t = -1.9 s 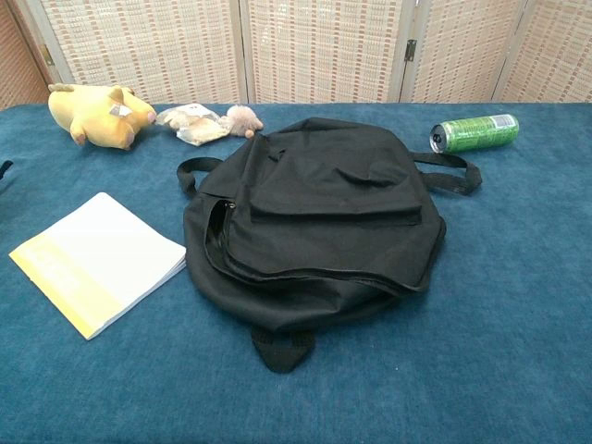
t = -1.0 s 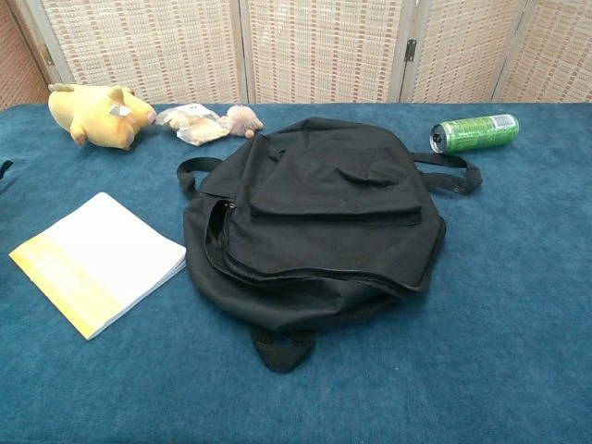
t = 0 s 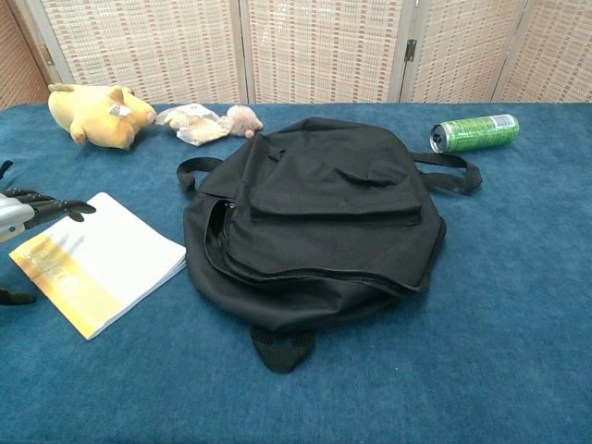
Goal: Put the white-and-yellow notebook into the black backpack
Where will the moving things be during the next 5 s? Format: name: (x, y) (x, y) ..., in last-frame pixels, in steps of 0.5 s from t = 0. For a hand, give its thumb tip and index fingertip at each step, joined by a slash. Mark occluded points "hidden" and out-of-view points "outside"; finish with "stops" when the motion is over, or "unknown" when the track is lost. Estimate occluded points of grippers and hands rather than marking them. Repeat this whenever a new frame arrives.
white-and-yellow notebook: (97, 262) (98, 261) (114, 252) (130, 237) (144, 216) (143, 207) (139, 211) (125, 200) (91, 159) (95, 139) (105, 129)
left hand: (34, 299)/(94, 210) (43, 299)/(104, 211) (65, 288)/(112, 216) (88, 268)/(118, 216) (104, 239)/(122, 203) (101, 224)/(107, 200) (97, 224)/(90, 208) (81, 220)/(69, 209) (32, 183)/(14, 173) (17, 168)/(0, 150) (18, 163)/(1, 142)
right hand: outside outside outside outside outside outside outside outside outside (587, 277)/(524, 156) (456, 288)/(401, 187)

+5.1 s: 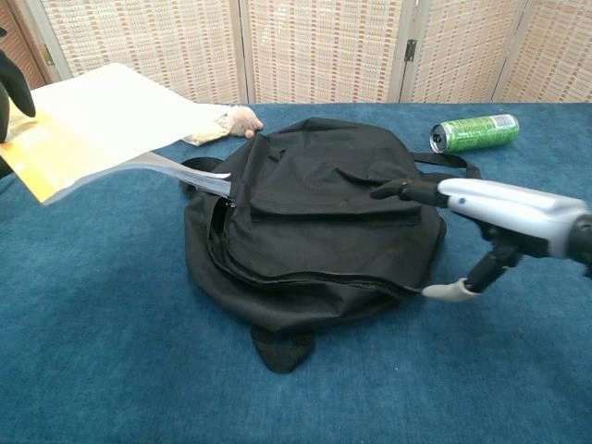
white-and-yellow notebook: (106, 128) (108, 130) (110, 130) (114, 131) (123, 135) (176, 144) (239, 174) (292, 172) (298, 185) (275, 197) (288, 207)
black backpack: (314, 229) (314, 229) (314, 228) (313, 228) (311, 228) (310, 217) (308, 196) (305, 180) (299, 173) (295, 171) (292, 171)
left hand: (18, 162)/(2, 142) (20, 164)/(3, 144) (22, 165)/(4, 144) (26, 164)/(8, 144) (32, 166)/(14, 145) (69, 174)/(53, 151) (131, 192)/(117, 172) (204, 190)/(188, 174) (239, 197)/(227, 184) (237, 209)/(230, 199) (251, 223)/(248, 214)
right hand: (424, 291)/(371, 195) (400, 285)/(353, 196) (399, 269)/(355, 190) (380, 244)/(350, 217) (356, 191)/(335, 183) (341, 120)/(333, 112) (330, 64)/(328, 53) (325, 30)/(321, 20) (318, 14)/(313, 4) (311, 19)/(306, 8) (308, 21)/(303, 9)

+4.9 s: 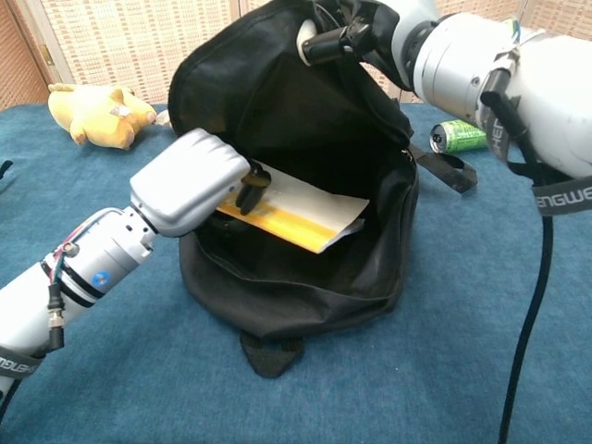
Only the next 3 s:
white-and-yellow notebook: (286, 206) (297, 209) (288, 217) (283, 221) stops
black backpack: (292, 171) (290, 170) (296, 173) (302, 179) (306, 206) (310, 231) (310, 231)
left hand: (247, 222)/(243, 214) (268, 227)/(265, 217) (253, 229)/(275, 172) (220, 225)/(248, 147) (128, 203)/(144, 135) (29, 187)/(44, 118) outside
right hand: (308, 22)/(303, 10) (306, 16)/(302, 5) (319, 20)/(313, 9) (330, 29)/(323, 16) (329, 99)/(313, 55) (391, 171)/(364, 67) (565, 143)/(534, 68)

